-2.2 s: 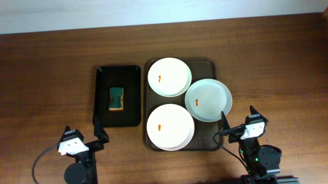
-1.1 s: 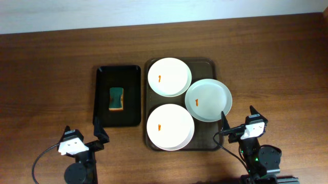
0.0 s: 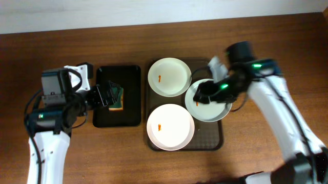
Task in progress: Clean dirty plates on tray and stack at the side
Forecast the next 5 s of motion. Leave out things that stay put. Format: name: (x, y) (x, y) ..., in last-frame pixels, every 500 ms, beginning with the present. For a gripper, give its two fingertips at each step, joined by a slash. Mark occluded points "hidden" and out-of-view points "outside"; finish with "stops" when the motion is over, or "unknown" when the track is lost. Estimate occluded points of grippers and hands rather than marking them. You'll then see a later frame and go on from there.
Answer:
green and yellow sponge: (116, 99) (116, 99) (117, 100) (118, 100) (121, 94) (129, 80) (150, 63) (162, 70) (171, 77) (164, 73) (147, 68)
pale blue plate: (209, 100) (209, 100) (209, 100) (209, 100) (209, 100) (209, 100) (209, 101) (212, 106) (215, 109) stops
robot's left gripper: (96, 93)/(119, 88) (102, 94)/(122, 91) (118, 101)/(118, 101) (120, 104)/(120, 104) (121, 97)/(121, 97) (133, 75)/(133, 75) (150, 61)/(150, 61) (158, 69)/(158, 69) (173, 78)/(173, 78) (155, 77)/(155, 77) (137, 68)/(137, 68)
robot's right gripper: (195, 98)/(210, 98) (186, 111)/(197, 108) (185, 104)/(196, 102) (184, 105)/(197, 102) (184, 105)/(197, 102) (206, 86)/(216, 87) (188, 71)/(197, 70) (192, 77)/(192, 77) (193, 76)/(194, 76) (193, 78)/(193, 78) (192, 79)/(192, 79)

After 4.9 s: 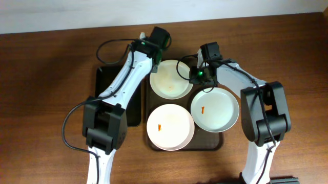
green and yellow sponge: (156, 63) (119, 84) (118, 90) (118, 90) hidden (118, 90) stops
cream plate: (171, 79) (174, 82) (166, 84) (133, 78) (130, 73) (130, 77) (147, 78) (170, 75) (169, 79) stops
robot's left gripper: (140, 67)/(140, 67) (116, 81)/(117, 81) (88, 73)/(115, 68) (63, 76)/(98, 70) (60, 80)/(95, 74) stops
robot's right gripper: (192, 79)/(192, 79) (195, 78)/(195, 78) (190, 74)/(190, 74) (153, 64)/(153, 64) (145, 66)/(145, 66) (146, 64)/(146, 64) (170, 64)/(170, 64) (183, 73)/(188, 73) (219, 85)/(228, 86) (243, 88)/(257, 90) (236, 111)/(239, 112)

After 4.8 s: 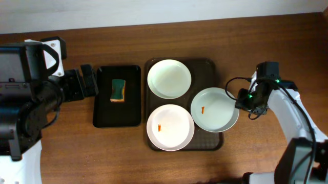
cream plate: (169, 79) (169, 79) (169, 79) (169, 77) (161, 74) (130, 62) (171, 55) (261, 66) (264, 73) (266, 81) (269, 87)
pale blue plate: (215, 109) (214, 99) (210, 98) (212, 99) (213, 100) (213, 100) (213, 100) (211, 99) (201, 93) (191, 87) (184, 84)
robot's right gripper: (236, 104)/(247, 108) (232, 106)/(235, 108) (206, 85)/(214, 84) (187, 75)/(192, 74) (189, 66)/(189, 66) (139, 53)/(139, 53) (188, 49)/(188, 49) (281, 96)/(281, 96) (248, 80)/(259, 86) (234, 101)/(234, 101) (201, 80)/(212, 79)

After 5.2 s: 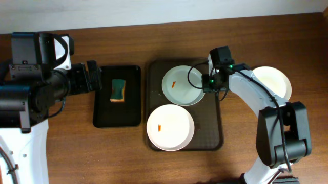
green and yellow sponge: (118, 90) (118, 90) (118, 90) hidden (117, 99) (120, 95) (136, 80) (183, 87) hidden (126, 83) (116, 96)
robot's left gripper: (66, 79)/(100, 73) (70, 77)/(103, 71) (106, 97)/(122, 95) (116, 104)/(119, 104) (118, 94)/(118, 94) (116, 102)/(117, 102) (133, 74)/(133, 74) (186, 87)/(186, 87) (163, 82)/(163, 82) (129, 78)/(129, 78) (96, 90)/(121, 87)
robot's right gripper: (203, 86)/(213, 86) (203, 87)/(204, 87) (204, 86)/(204, 86) (204, 86)/(204, 86) (204, 86)/(204, 86) (204, 86)/(204, 86) (205, 87)/(205, 87) (204, 89)/(204, 89) stops

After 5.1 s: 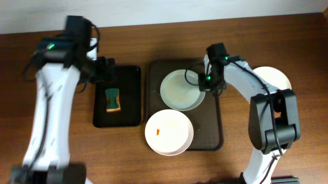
pale blue plate: (182, 90) (130, 77) (132, 67) (131, 66) (147, 71) (225, 74) (270, 78) (266, 84) stops
pinkish white plate: (169, 132) (169, 132) (169, 132) (169, 132) (169, 132) (169, 132) (169, 132) (169, 132) (209, 155) (215, 157) (215, 157)
robot's left gripper: (85, 81)/(114, 76) (72, 83)/(105, 77) (64, 84)/(98, 79) (71, 83)/(104, 78) stops
robot's right gripper: (203, 88)/(203, 88) (149, 64)/(149, 64) (144, 60)/(144, 60) (150, 57)/(151, 57) (154, 58)/(154, 57) (260, 64)/(260, 64) (278, 86)/(284, 94) (193, 122)/(203, 119) (204, 116)/(204, 116) (202, 123)/(211, 121) (205, 133)/(213, 127)

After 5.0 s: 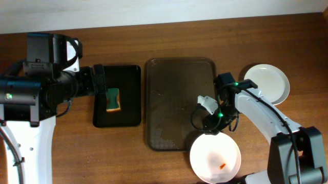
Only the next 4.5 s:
pinkish white plate: (215, 157) (215, 157) (201, 159) (186, 148) (185, 110) (187, 102) (188, 96) stops
robot's left gripper: (72, 83)/(105, 78) (72, 83)/(105, 78) (72, 83)/(105, 78) (72, 83)/(105, 78) (72, 83)/(105, 78) (72, 82)/(105, 77) (80, 83)/(110, 78) (102, 83)/(125, 82) (110, 99)/(123, 97) (113, 100)/(119, 99)
robot's right gripper: (205, 133)/(213, 127) (208, 134)/(212, 130) (206, 121)/(207, 120) (199, 137)/(200, 136) (205, 100)/(205, 100) (201, 97)/(211, 95) (207, 96)/(207, 97) (207, 96)/(209, 96) stops

